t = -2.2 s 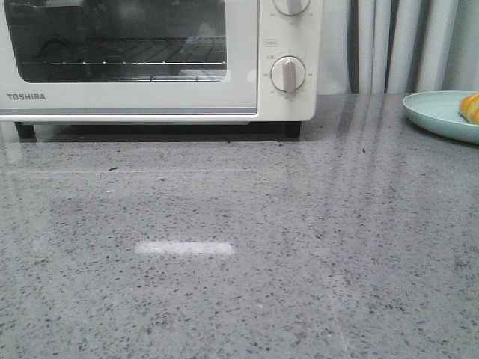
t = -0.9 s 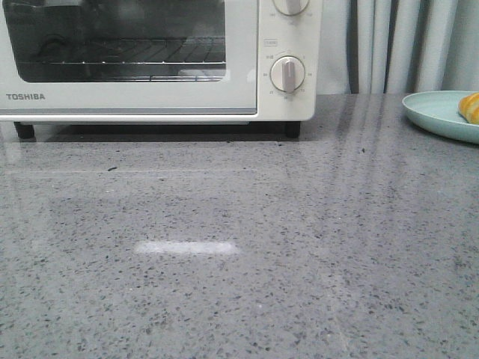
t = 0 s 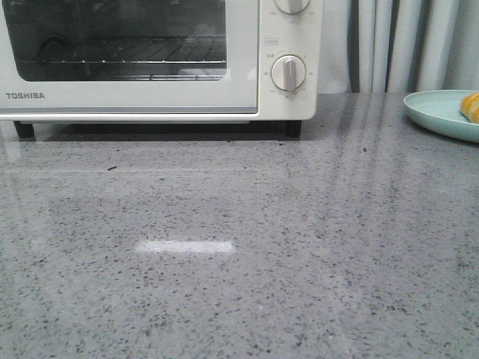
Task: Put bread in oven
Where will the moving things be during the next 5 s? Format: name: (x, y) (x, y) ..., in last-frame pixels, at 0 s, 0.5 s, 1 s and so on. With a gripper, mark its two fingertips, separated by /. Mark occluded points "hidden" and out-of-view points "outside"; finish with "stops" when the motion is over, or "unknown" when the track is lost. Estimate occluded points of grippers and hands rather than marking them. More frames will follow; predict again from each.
oven door with glass window: (129, 54) (129, 54) (129, 54) (129, 54) (129, 54) (129, 54) (128, 68) (127, 123) (126, 151) stops
wire oven rack: (135, 52) (135, 52) (135, 52) (135, 52) (135, 52) (135, 51) (135, 51) (135, 61) (130, 67) stops
left gripper: outside outside outside outside outside outside outside (67, 149)/(61, 138) (43, 206)/(46, 191) outside outside

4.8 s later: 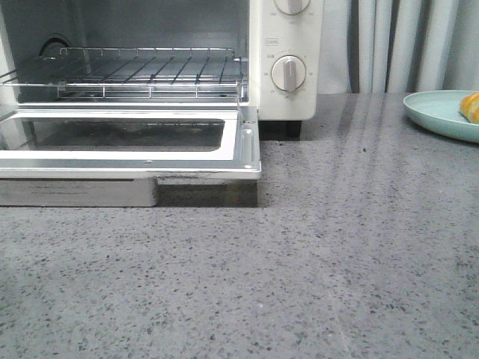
golden croissant bread: (472, 108) (472, 88) (472, 68) hidden hidden (118, 43) (122, 40) (128, 52) stops
right gripper: outside outside outside outside outside (134, 46)/(132, 33) (135, 33)/(149, 25) (139, 27)/(171, 25) outside outside outside

